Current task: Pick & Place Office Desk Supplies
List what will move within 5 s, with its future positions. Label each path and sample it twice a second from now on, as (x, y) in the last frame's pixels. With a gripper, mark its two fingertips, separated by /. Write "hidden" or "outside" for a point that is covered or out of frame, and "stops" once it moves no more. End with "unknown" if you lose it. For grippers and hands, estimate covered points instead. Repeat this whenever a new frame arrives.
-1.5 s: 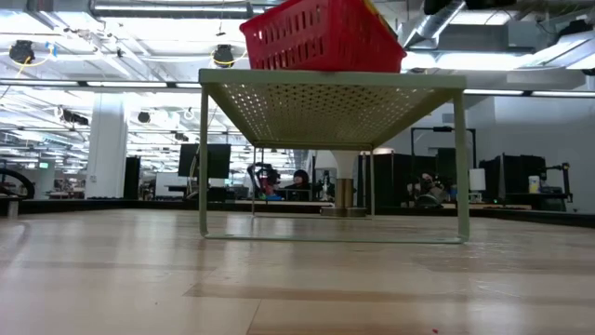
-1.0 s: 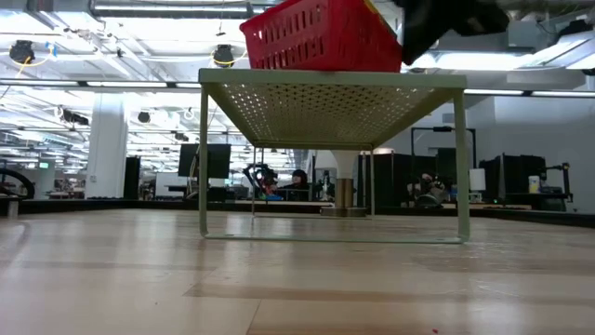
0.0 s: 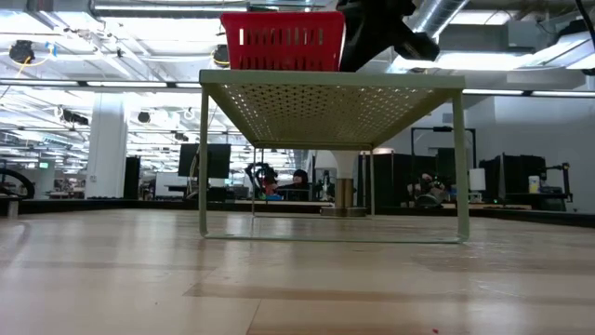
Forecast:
yellow plastic basket: hidden hidden hidden hidden hidden hidden hidden hidden (576, 128) (532, 71) (457, 30)
robot's right gripper: (345, 78)/(345, 78) (338, 74)/(338, 74) (361, 73)/(361, 73) outside outside outside outside outside outside outside (480, 54)/(480, 54)

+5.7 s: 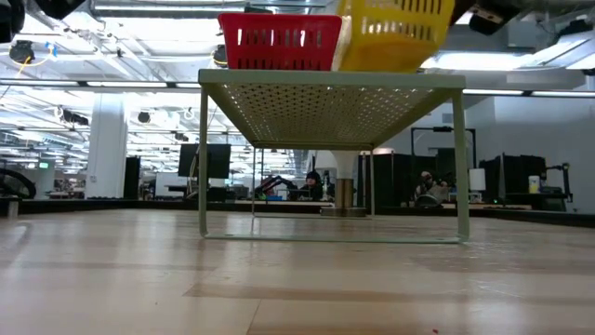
red plastic basket: (280, 47) (280, 47) (280, 47) (280, 47) (280, 47) (280, 47) (280, 47) (267, 45) stops
yellow plastic basket: (394, 33) (394, 38) (394, 44) (394, 49) (395, 51) (395, 52) (395, 52) (380, 51) stops
robot's left gripper: outside outside outside outside outside outside outside outside outside outside (136, 30)/(129, 19)
robot's right gripper: (420, 50)/(420, 50) (426, 73)/(426, 73) (416, 80)/(416, 80) (401, 73)/(422, 81) (453, 37)/(476, 44) (460, 77)/(460, 77) (432, 91)/(432, 91) (420, 92)/(420, 92) (486, 67)/(486, 67) (504, 37)/(504, 37) (510, 14)/(510, 14)

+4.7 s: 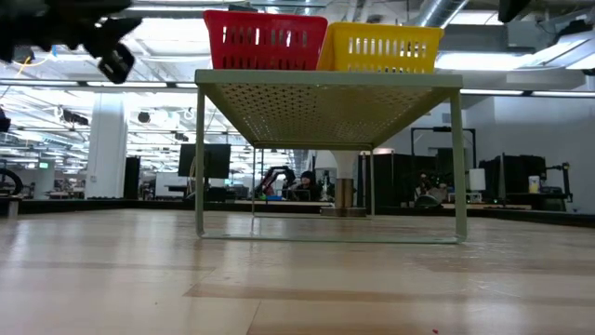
robot's left gripper: (144, 19)/(135, 5) (134, 38)/(126, 28) (137, 65)/(129, 56) (148, 86)/(142, 79) (149, 107)/(143, 100) stops
robot's right gripper: (502, 25)/(502, 25) (506, 14)/(506, 14) outside outside (358, 13)/(358, 13) outside (466, 35)/(466, 35) (473, 51)/(473, 51) (479, 77)/(479, 77) (472, 92)/(471, 94) (472, 96)/(471, 98)

